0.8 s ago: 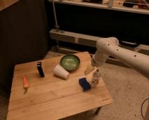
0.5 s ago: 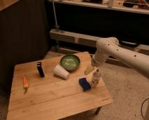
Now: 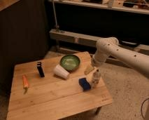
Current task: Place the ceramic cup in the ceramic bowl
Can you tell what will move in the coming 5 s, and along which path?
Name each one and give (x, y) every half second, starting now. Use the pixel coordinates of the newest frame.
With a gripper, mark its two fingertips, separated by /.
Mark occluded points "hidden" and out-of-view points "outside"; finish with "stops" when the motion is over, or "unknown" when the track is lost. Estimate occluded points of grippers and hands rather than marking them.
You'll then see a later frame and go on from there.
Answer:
robot's right gripper: (85, 73)/(96, 66) (85, 73)/(96, 66) (85, 73)/(96, 66) (84, 71)/(95, 63) (83, 68)/(93, 60) (82, 70)/(91, 61) (75, 75)/(81, 63) (72, 77)/(78, 65) (66, 79)/(72, 66) (61, 80)/(67, 68) (58, 81)/(64, 69)

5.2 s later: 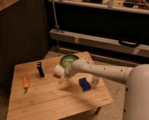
white cup: (61, 72) (60, 72) (59, 72) (58, 72) (57, 72) (55, 70) (56, 66) (64, 59) (70, 52) (69, 58) (69, 62)
robot's right gripper: (58, 81)/(63, 69) (57, 81)/(63, 69) (57, 82)/(63, 70) (57, 80)/(62, 72) (59, 76)/(60, 74) (59, 72)/(59, 71) (61, 69)/(62, 68) (68, 61)/(68, 60) (73, 55)/(74, 55) (72, 59)/(73, 58) (73, 62)/(74, 60)

